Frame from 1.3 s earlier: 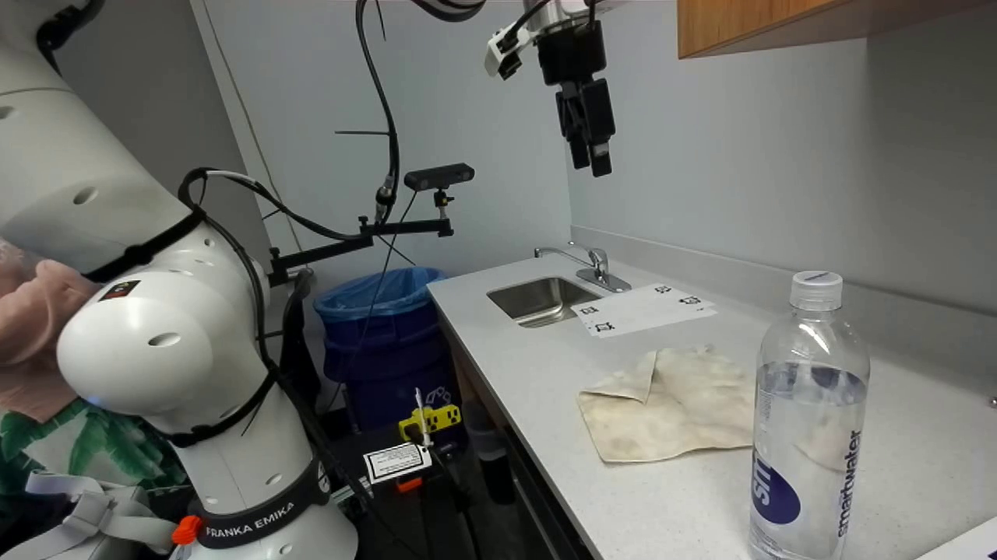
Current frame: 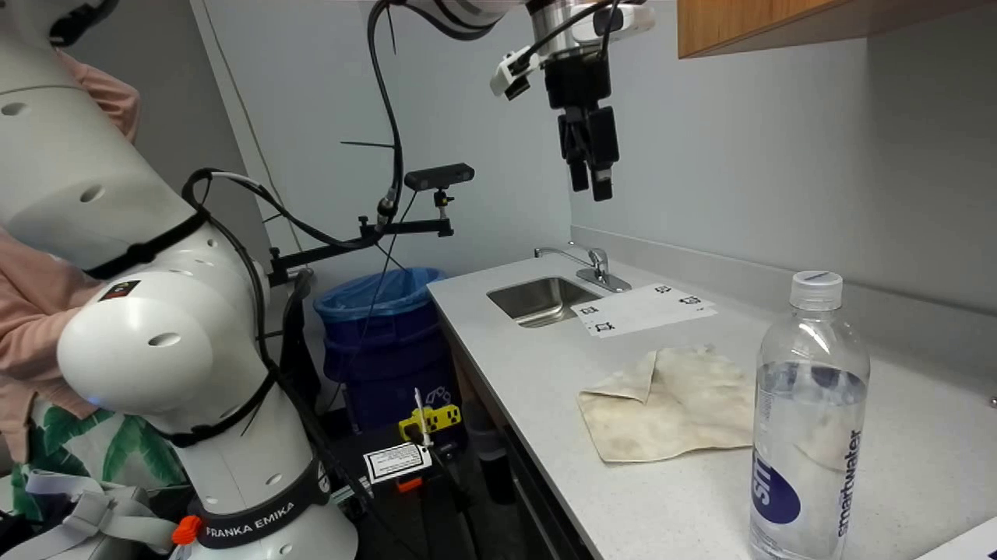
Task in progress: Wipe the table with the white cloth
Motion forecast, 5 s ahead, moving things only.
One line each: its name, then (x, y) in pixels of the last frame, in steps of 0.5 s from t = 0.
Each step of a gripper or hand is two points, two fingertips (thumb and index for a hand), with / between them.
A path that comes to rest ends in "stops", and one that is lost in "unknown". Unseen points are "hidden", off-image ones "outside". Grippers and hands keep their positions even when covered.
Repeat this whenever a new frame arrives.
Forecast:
gripper: (605, 198)/(584, 190) (602, 250)/(580, 237) (602, 252)/(580, 239) (612, 269)/(587, 254) (638, 333)/(610, 312) (648, 384)/(619, 357) (650, 383)/(621, 356) (677, 397)/(646, 369) (705, 421)/(672, 390) (712, 424)/(684, 398) (711, 414)/(702, 406)

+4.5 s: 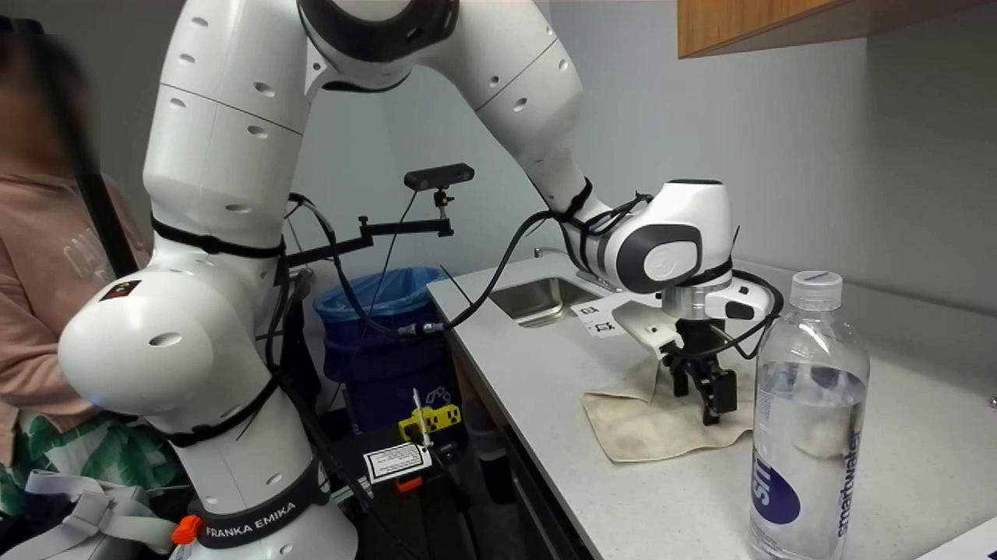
white cloth: (685, 406) (696, 406) (713, 412) (677, 394) (643, 377) (630, 375) (687, 404) (716, 432) (652, 401) (604, 393) (634, 408)
gripper: (712, 425)/(683, 397) (711, 415)/(701, 405) (728, 412)/(727, 411) (718, 408)/(717, 407) (648, 374)/(646, 373) (637, 372)/(636, 371) (694, 405)/(692, 404) (730, 432)/(728, 431) (661, 403)/(660, 401) (602, 388)/(601, 387) (643, 408)/(642, 407)

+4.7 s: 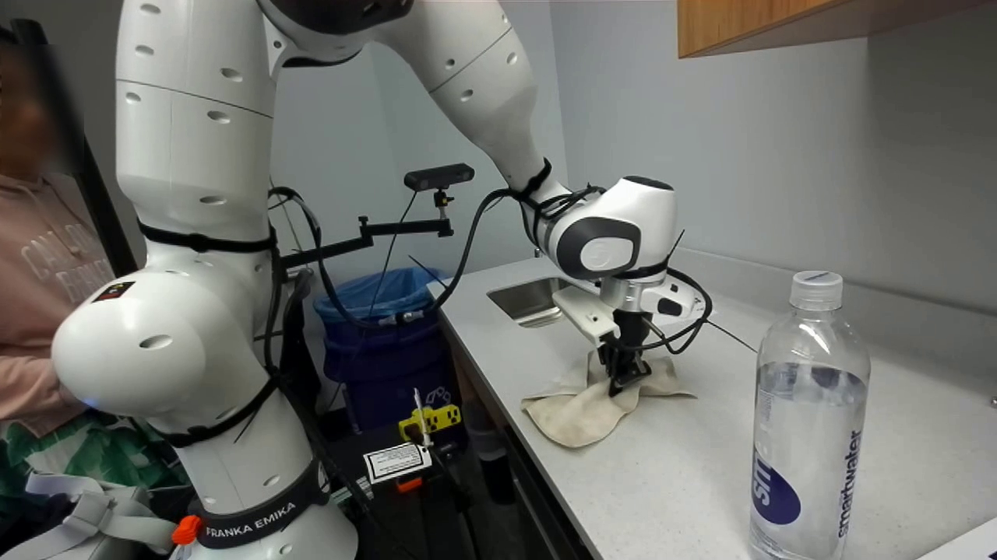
white cloth: (604, 397) (660, 417) (696, 400) (705, 386) (724, 415) stops
human hand: outside outside outside outside outside outside (77, 261)/(109, 262) (78, 273)/(110, 273) (48, 252)/(84, 252) (23, 234)/(60, 234) (13, 240)/(48, 242)
gripper: (614, 395)/(613, 393) (668, 413)/(666, 412) (704, 383)/(703, 382) (717, 363)/(708, 357) (729, 364)/(696, 344) (732, 353)/(690, 329) (709, 329)/(669, 308) (686, 321)/(648, 301) (665, 331)/(629, 310) (655, 307)/(618, 289) (645, 274)/(610, 262)

